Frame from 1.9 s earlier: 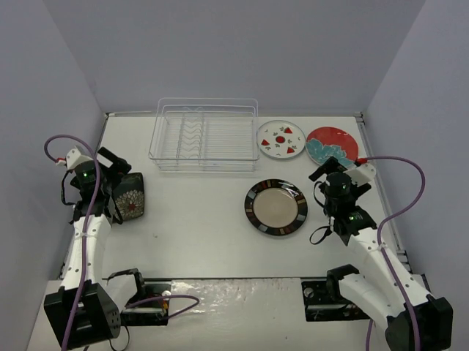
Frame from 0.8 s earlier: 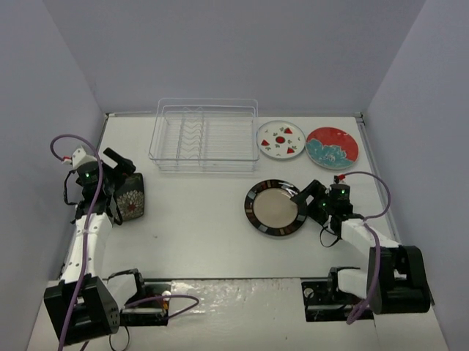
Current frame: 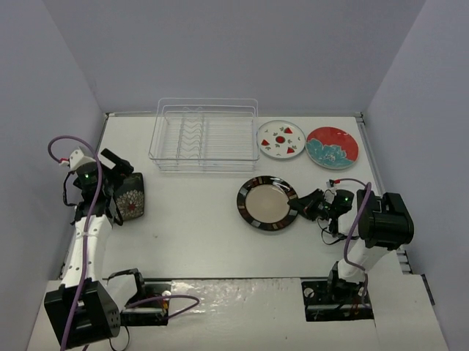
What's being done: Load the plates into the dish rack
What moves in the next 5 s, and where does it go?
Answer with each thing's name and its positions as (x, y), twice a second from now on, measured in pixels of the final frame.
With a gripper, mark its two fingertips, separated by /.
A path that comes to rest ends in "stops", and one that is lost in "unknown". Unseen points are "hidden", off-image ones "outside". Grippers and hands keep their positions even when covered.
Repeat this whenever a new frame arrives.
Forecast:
beige plate with dark striped rim: (267, 203) (276, 205) (284, 192) (279, 178) (276, 175) (273, 173) (235, 122) (192, 101) (183, 93) (186, 102) (189, 104)
robot's left gripper: (107, 180)/(126, 162) (113, 176)/(132, 158) (195, 151)/(211, 154) (237, 160)/(244, 164) (263, 167)/(263, 166) (261, 159)/(261, 159) (218, 106)/(219, 108) (178, 85)/(179, 88) (173, 80)/(174, 82) (180, 91)/(181, 94) (183, 93)/(184, 96)
robot's right gripper: (289, 204)/(290, 205) (299, 204)/(300, 205) (308, 194)/(309, 195) (305, 178)/(306, 178) (302, 176)/(303, 176) (302, 165)/(309, 169) (303, 157)/(318, 165) (310, 155)/(328, 166) (312, 155)/(329, 168) (308, 157)/(324, 170) (304, 158)/(321, 171)

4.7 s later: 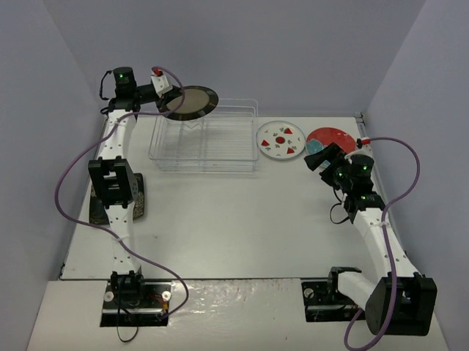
beige plate with dark striped rim: (188, 103) (190, 104) (192, 105) (189, 115) stops
robot's left gripper: (181, 91)/(182, 93) (185, 91)/(186, 94) (184, 91)/(185, 93) (179, 102)/(179, 104) (178, 99)/(180, 108) (176, 92)/(182, 113) (151, 47)/(167, 63) (106, 104)/(133, 92) (113, 131)/(140, 122) (107, 141)/(131, 129) (111, 137)/(136, 125)
robot's right gripper: (306, 157)/(322, 171) (302, 159)/(319, 172) (299, 156)/(316, 169) (292, 152)/(310, 165) (292, 151)/(309, 164) (291, 151)/(309, 163) (295, 151)/(314, 165) (325, 158)/(342, 178) (340, 157)/(350, 177) (343, 156)/(345, 164) (346, 164)/(346, 166)

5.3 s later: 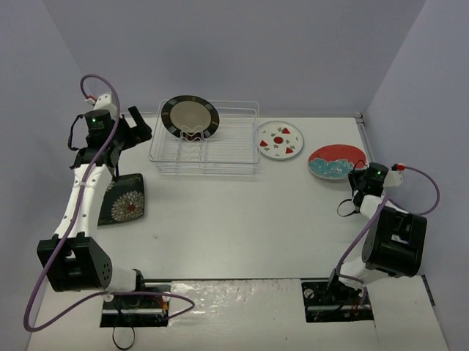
red and teal plate: (337, 162) (335, 161) (326, 145) (288, 148) (283, 144) (279, 139) (268, 137) (230, 134) (211, 122) (191, 109) (189, 112)
robot's left gripper: (126, 137)/(151, 128) (153, 136)/(177, 132) (214, 138)/(232, 141) (247, 143)/(263, 145) (251, 139)/(262, 139) (259, 136)/(262, 137) (251, 127)/(252, 128) (210, 104)/(211, 105) (188, 90)/(189, 92) (178, 87)/(179, 89) (179, 90)/(180, 92)
robot's right gripper: (352, 171)/(353, 173) (353, 170)/(353, 172) (345, 157)/(345, 159) (311, 155)/(312, 157) (308, 153)/(308, 154) (302, 150)/(302, 152) (289, 140)/(295, 147) (282, 132)/(292, 142) (280, 130)/(290, 140) (281, 127)/(292, 138) (280, 126)/(292, 137)

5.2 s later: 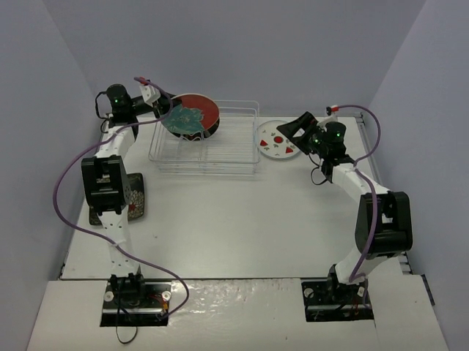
red and teal plate: (189, 115) (190, 115) (190, 114) (189, 115) (190, 125) stops
robot's left gripper: (181, 99)/(182, 101) (183, 100)/(184, 102) (183, 98)/(184, 101) (180, 97)/(181, 100) (184, 111)/(185, 113) (181, 100)/(188, 122) (174, 85)/(181, 109) (136, 59)/(154, 58) (139, 134)/(162, 124) (135, 147)/(160, 137) (134, 148)/(160, 139)
robot's right gripper: (278, 128)/(290, 138) (276, 128)/(288, 139) (275, 124)/(286, 135) (273, 124)/(285, 135) (272, 125)/(283, 135) (271, 130)/(284, 141) (274, 129)/(289, 139) (293, 137)/(309, 149) (295, 143)/(308, 153) (294, 141)/(300, 147) (298, 145)/(299, 146)

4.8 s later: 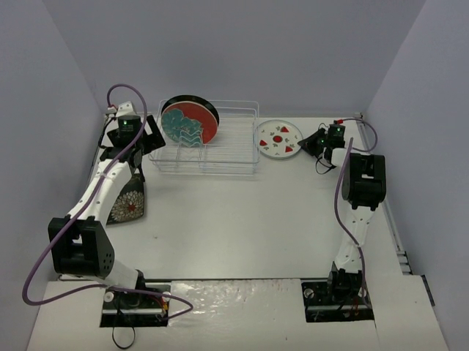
white watermelon plate: (278, 139) (285, 150) (299, 152) (302, 146) (299, 143) (296, 140) (291, 136) (250, 124) (199, 123) (179, 126) (180, 122)
robot's left gripper: (134, 148)/(159, 138) (141, 148)/(166, 141) (169, 143)/(192, 141) (214, 149)/(234, 151) (256, 143)/(274, 145) (272, 139)/(278, 139) (273, 131)/(274, 131) (237, 119)/(238, 120) (191, 110)/(192, 112) (171, 118)/(172, 121) (174, 117)/(175, 120)
robot's right gripper: (298, 144)/(299, 146) (303, 154)/(304, 156) (320, 161)/(321, 162) (326, 158)/(327, 159) (325, 153)/(325, 154) (321, 149)/(322, 151) (316, 150)/(317, 152) (302, 139)/(312, 148) stops

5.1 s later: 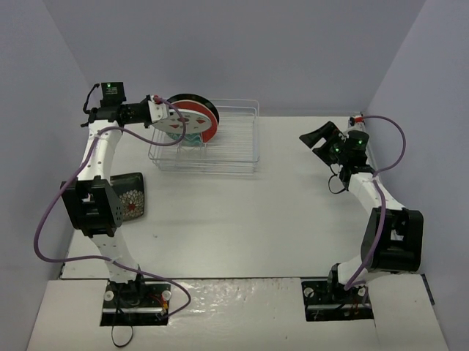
white watermelon plate: (180, 121) (184, 115) (185, 124) (188, 131) (189, 130) stops
robot's left gripper: (173, 112)/(174, 114) (176, 105)/(176, 107) (178, 114)/(179, 116) (182, 121)/(183, 123) (182, 108)/(184, 121) (175, 94)/(184, 120) (127, 94)/(156, 93) (102, 213)/(118, 190) (99, 248)/(103, 221) (94, 220)/(97, 196) (95, 207)/(96, 189)
robot's right gripper: (301, 137)/(313, 149) (299, 137)/(311, 149) (296, 137)/(307, 149) (296, 136)/(306, 148) (295, 137)/(306, 149) (294, 137)/(305, 150) (288, 136)/(305, 144) (287, 140)/(305, 147) (284, 141)/(300, 148) stops

